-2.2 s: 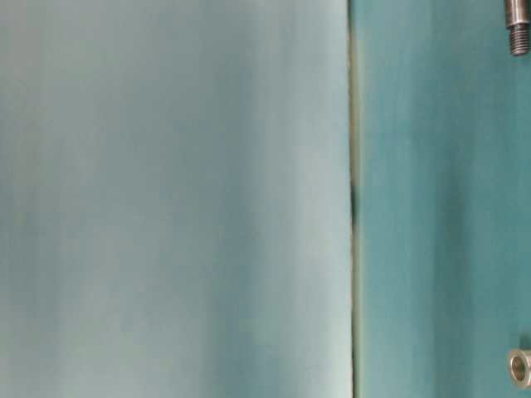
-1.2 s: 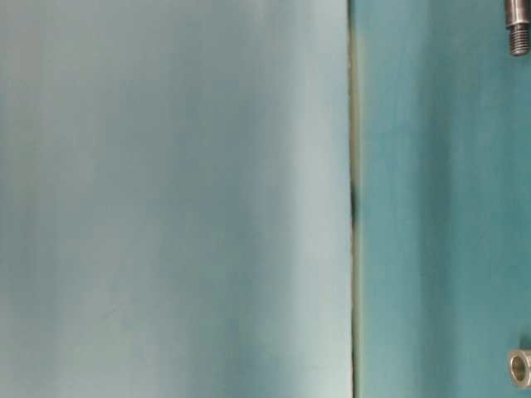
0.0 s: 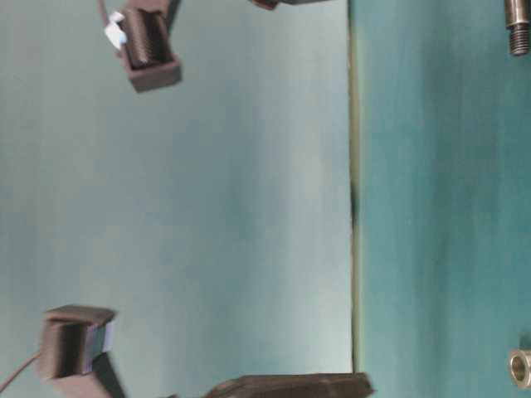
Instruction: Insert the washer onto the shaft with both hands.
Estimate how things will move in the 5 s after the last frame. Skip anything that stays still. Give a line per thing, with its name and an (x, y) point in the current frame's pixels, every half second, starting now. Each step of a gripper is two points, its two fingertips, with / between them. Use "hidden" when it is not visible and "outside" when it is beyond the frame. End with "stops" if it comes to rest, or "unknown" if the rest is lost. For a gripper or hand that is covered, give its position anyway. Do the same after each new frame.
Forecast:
left gripper: (388, 396)/(370, 384) (434, 396)/(403, 384) (471, 396)/(430, 383) (498, 396)/(457, 377) (518, 390)/(480, 369) (529, 387)/(496, 363) (529, 387)/(499, 361) (529, 386)/(501, 360) stops
right gripper: outside (451, 0)/(430, 4) (466, 0)/(434, 6) (490, 0)/(456, 0) (512, 0)/(479, 0) (526, 0)/(495, 0) (529, 0)/(499, 0) (529, 0)/(501, 0) (529, 0)/(498, 0) stops

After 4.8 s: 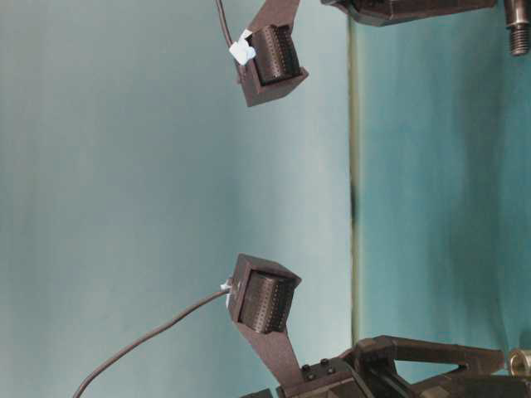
threaded metal shaft: (517, 11) (517, 11) (517, 11) (517, 11) (517, 12) (517, 12) (518, 12) (518, 11) (480, 31) (465, 44) (457, 54)
silver ring washer: (521, 368) (521, 368) (521, 368) (522, 369) (522, 369) (522, 369) (522, 370) (518, 364) (448, 323) (411, 294) (386, 271)
left gripper: (529, 386)/(503, 360) (529, 381)/(501, 354) (529, 378)/(511, 358) (529, 373)/(518, 362) (529, 373)/(518, 362) (529, 374)/(518, 363) (529, 374)/(518, 363) (527, 371)/(514, 361) (455, 331)/(441, 321) (417, 302)/(404, 293) (391, 277)/(379, 270)
right gripper: (529, 0)/(495, 0) (529, 0)/(495, 0) (529, 0)/(497, 0) (527, 0)/(509, 0) (525, 0)/(512, 0) (526, 0)/(512, 0) (526, 0)/(513, 0) (526, 0)/(513, 0) (503, 5)/(491, 7) (495, 15)/(483, 17) (492, 26)/(481, 27)

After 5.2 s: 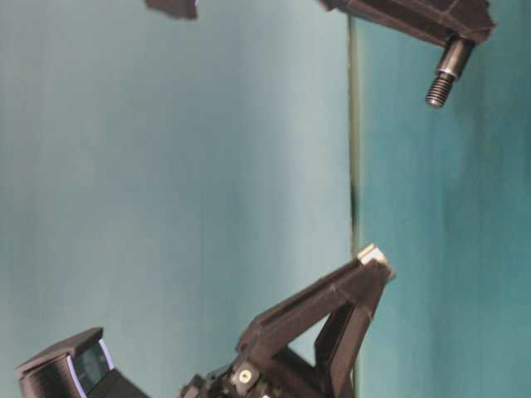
threaded metal shaft: (455, 58) (463, 67) (463, 77) (460, 83) (458, 85) (450, 94) (442, 104) (437, 112) (436, 117) (428, 129) (433, 129)
silver ring washer: (377, 262) (389, 224) (402, 193) (407, 178) (405, 158) (406, 154) (409, 153) (413, 147) (417, 142) (424, 132) (432, 127)
left gripper: (382, 268)/(370, 262) (394, 226)/(383, 223) (408, 194)/(396, 192) (413, 177)/(402, 178) (410, 157)/(400, 159) (412, 152)/(401, 155) (415, 150)/(404, 154) (420, 145)/(408, 148) (424, 139)/(412, 142) (433, 128)/(419, 131) (433, 122)/(431, 130)
right gripper: (491, 30)/(480, 32) (502, 40)/(491, 41) (502, 54)/(491, 53) (500, 61)/(488, 60) (497, 63)/(486, 63) (489, 75)/(478, 74) (480, 88)/(469, 86) (475, 97)/(464, 95) (473, 101)/(462, 100) (465, 115)/(455, 112) (469, 113)/(459, 110)

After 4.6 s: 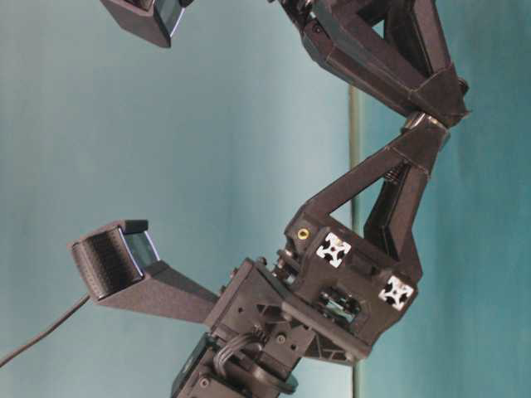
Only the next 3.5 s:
threaded metal shaft: (426, 132) (435, 128) (444, 123) stops
silver ring washer: (426, 130) (434, 126) (443, 121) stops
left gripper: (435, 126)/(421, 129) (432, 120)/(434, 130) (430, 115)/(446, 130) (414, 127)/(424, 141) (356, 212)/(375, 220) (348, 253)/(357, 252) (357, 277)/(349, 269) (363, 297)/(342, 283)
right gripper: (463, 118)/(453, 114) (471, 112)/(461, 109) (479, 106)/(468, 103) stops

